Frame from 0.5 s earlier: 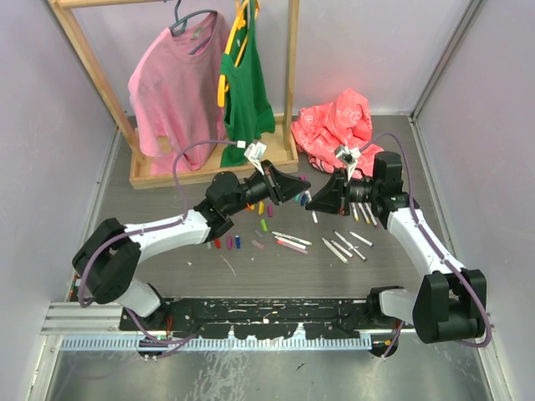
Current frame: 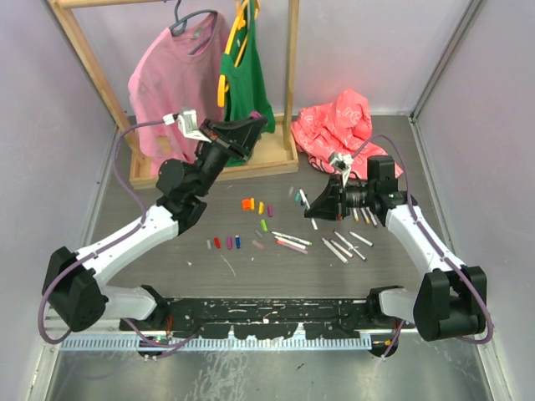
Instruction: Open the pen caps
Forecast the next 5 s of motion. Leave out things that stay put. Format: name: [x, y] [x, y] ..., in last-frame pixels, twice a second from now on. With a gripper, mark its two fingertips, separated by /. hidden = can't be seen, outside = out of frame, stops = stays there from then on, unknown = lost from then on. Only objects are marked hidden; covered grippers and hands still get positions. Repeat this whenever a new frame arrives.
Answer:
white pen: [308, 209] [345, 207] [382, 206] [409, 201] [405, 203] [403, 204] stops
purple pen cap: [257, 116] [268, 151] [279, 185] [287, 209] [287, 209] [287, 209] [287, 209] [290, 209] [296, 209] hidden hidden
robot's left gripper: [263, 116]/[264, 117] [274, 175]/[275, 176] [290, 208]/[291, 209] [288, 211]/[289, 211] [288, 211]/[289, 211] [288, 210]/[289, 211] [288, 210]/[289, 211] [289, 213]/[290, 214] [298, 213]/[300, 213] [316, 207]/[318, 207] [321, 205]/[322, 205]
robot's right gripper: [304, 213]/[304, 211] [352, 192]/[354, 190] [400, 205]/[402, 204] [407, 204]/[409, 203] [403, 206]/[405, 205] [401, 207]/[405, 206] [399, 208]/[405, 206] [400, 203]/[407, 201] [400, 189]/[408, 186] [381, 166]/[394, 162] [382, 169]/[394, 167]

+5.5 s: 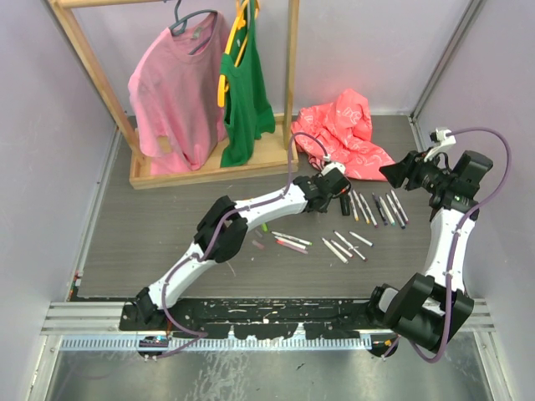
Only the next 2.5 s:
robot's left gripper: [313, 201]/[318, 204] [310, 204]/[320, 209] [272, 182]/[299, 199] [180, 164]/[213, 178] [158, 175]/[192, 188] [159, 178]/[192, 191]
robot's right gripper: [382, 168]/[394, 165] [381, 169]/[396, 165] [388, 161]/[419, 152] [397, 132]/[433, 119] [404, 119]/[440, 112] [405, 120]/[440, 113]

